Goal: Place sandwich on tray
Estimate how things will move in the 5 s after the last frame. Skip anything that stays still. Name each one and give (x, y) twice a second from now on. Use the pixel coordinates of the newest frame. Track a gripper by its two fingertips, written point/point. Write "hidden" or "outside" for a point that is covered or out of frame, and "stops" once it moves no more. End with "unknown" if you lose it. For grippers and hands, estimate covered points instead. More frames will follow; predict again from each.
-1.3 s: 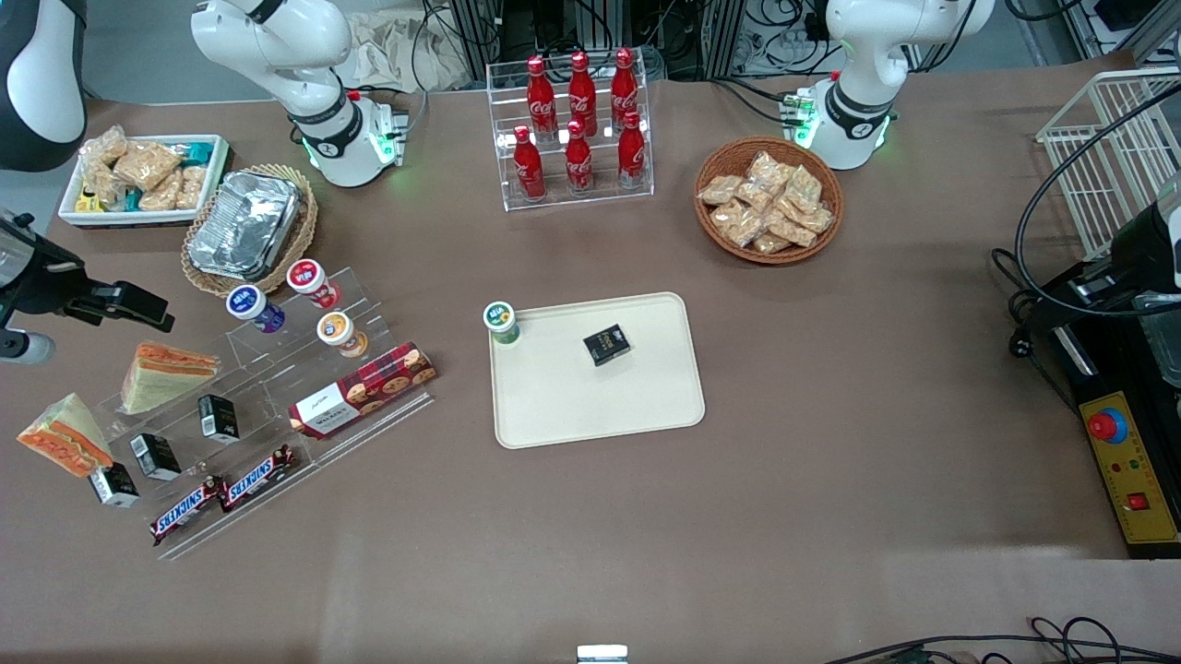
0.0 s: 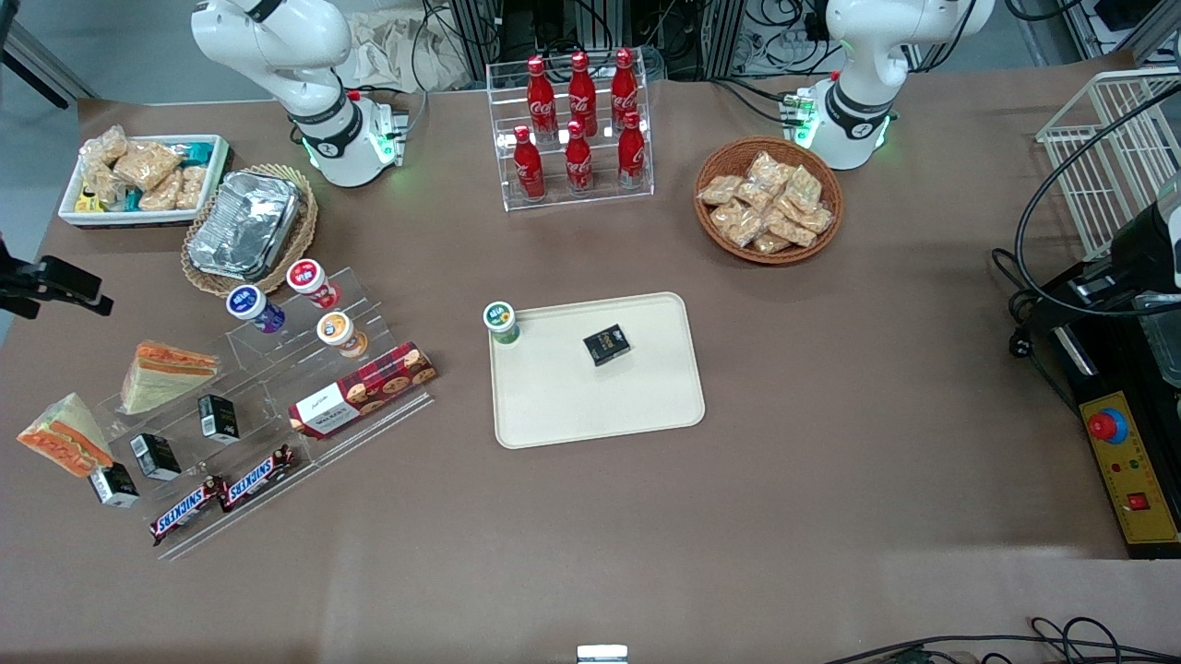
triangular sandwich: (66, 435) (66, 435) (66, 435) (66, 435) (65, 442) (65, 443) (70, 444) (54, 453) (48, 428) (215, 410) (392, 394)
gripper: (42, 312)/(109, 310) outside/(62, 310) outside/(56, 356) (17, 426)/(80, 395) (27, 442)/(89, 411) (29, 443)/(89, 413) (51, 438)/(79, 423) (64, 431)/(67, 429) (64, 401)/(64, 401) (207, 376)/(207, 376) (401, 352)/(401, 352)

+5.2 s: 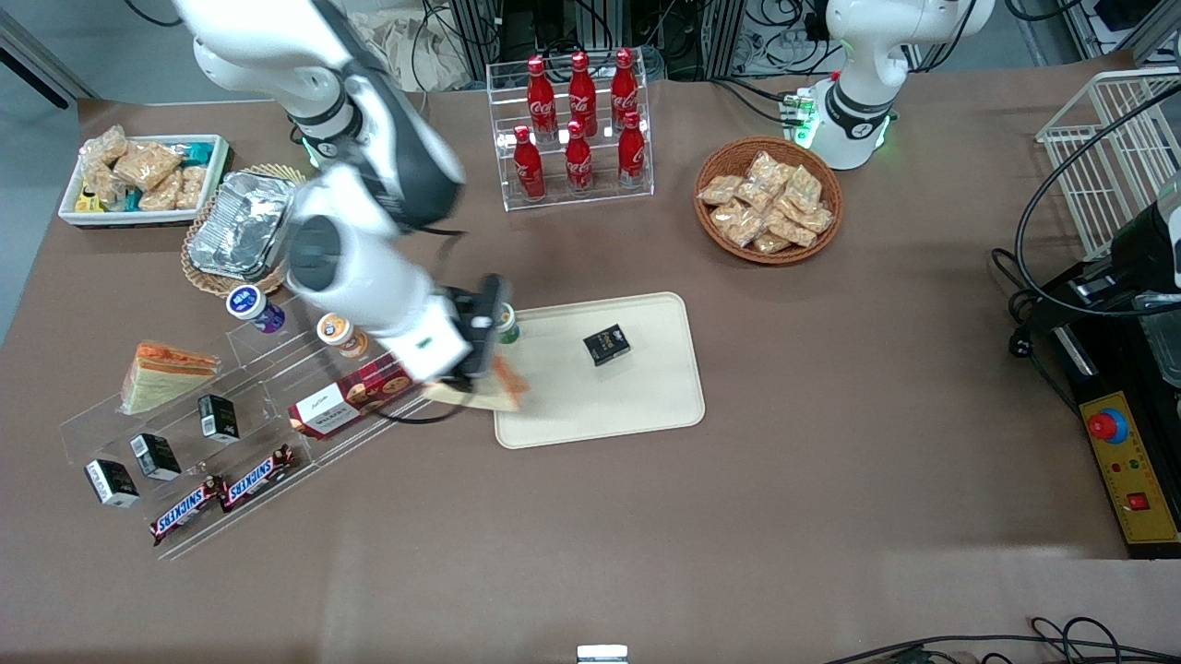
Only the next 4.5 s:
triangular sandwich: (480, 386) (573, 396) (601, 387) (598, 396) (598, 409) stops
gripper: (487, 354)/(487, 354) (582, 371)/(582, 371) (610, 362)/(610, 362) (603, 368)/(603, 368) (599, 386)/(597, 369) (602, 401)/(600, 354) (539, 379)/(550, 324) (377, 381)/(406, 324) (278, 375)/(333, 330) (130, 383)/(198, 355)

